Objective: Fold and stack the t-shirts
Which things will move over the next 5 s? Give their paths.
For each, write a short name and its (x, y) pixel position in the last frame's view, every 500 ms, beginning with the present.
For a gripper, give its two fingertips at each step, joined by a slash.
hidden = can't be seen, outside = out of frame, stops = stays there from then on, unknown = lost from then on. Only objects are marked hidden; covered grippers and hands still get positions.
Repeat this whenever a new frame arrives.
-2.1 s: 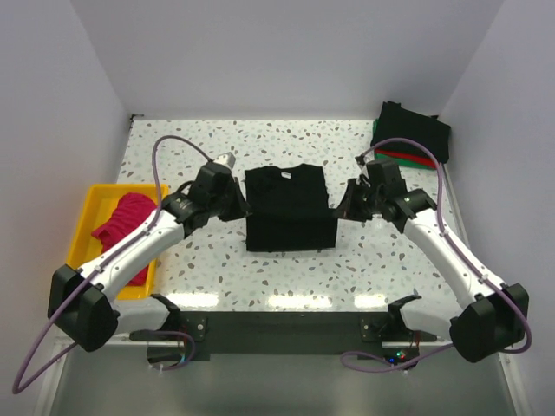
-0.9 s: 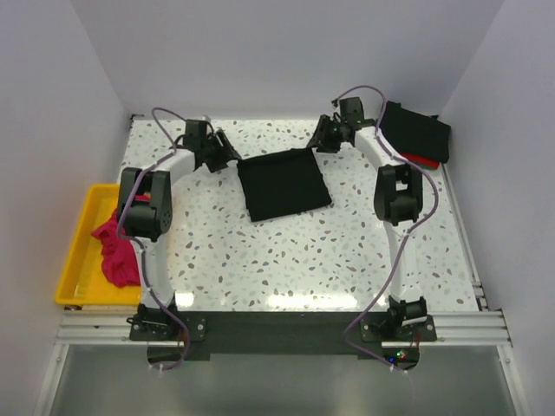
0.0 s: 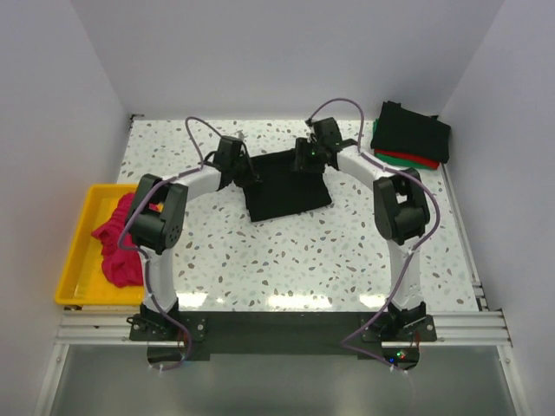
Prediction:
black t-shirt: (284, 184) (289, 198) (290, 249) (290, 250) (291, 242) (294, 240) (294, 240) (293, 240) (292, 240) (303, 216) (329, 167)
robot's left gripper: (261, 179)/(261, 179) (265, 198)/(266, 198) (261, 245)/(263, 245) (260, 229)/(262, 229) (251, 214)/(252, 214) (249, 210)/(253, 208) (273, 204)/(280, 203) (282, 235)/(288, 235) (282, 233)/(286, 233) (252, 197)/(258, 197) (234, 207)/(239, 207)
robot's right gripper: (292, 169)/(304, 170) (298, 195)/(311, 196) (302, 247)/(316, 247) (299, 227)/(309, 227) (307, 210)/(313, 212) (326, 204)/(336, 210) (327, 216)/(344, 223) (321, 223)/(337, 227) (322, 227)/(323, 227) (328, 198)/(329, 198) (354, 136)/(354, 136)

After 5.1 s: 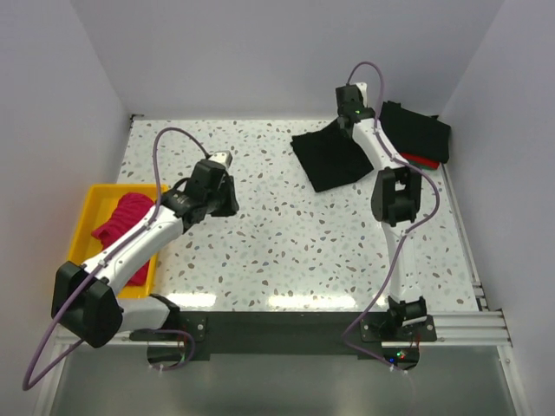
black t-shirt: (335, 156) (346, 137) (366, 126) (382, 114) (393, 111) (402, 113) (404, 114) (400, 132) stops
robot's left gripper: (233, 207)/(238, 207) (230, 210)/(235, 210) (231, 213)/(236, 213) (232, 213)/(236, 213) (232, 215)/(237, 215) (234, 216)/(238, 216) (235, 217)/(240, 217) (238, 218)/(242, 218) (239, 219)/(243, 219) (236, 217)/(241, 217) (234, 215)/(239, 215)
robot's right gripper: (359, 131)/(359, 131) (370, 104)/(371, 104) (383, 90)/(384, 90) (403, 72)/(403, 72) (409, 74)/(409, 74) (428, 83)/(428, 83) (433, 85)/(433, 85) (430, 84)/(459, 84) (428, 85)/(458, 87) (378, 115)/(410, 119) (344, 196)/(374, 199)

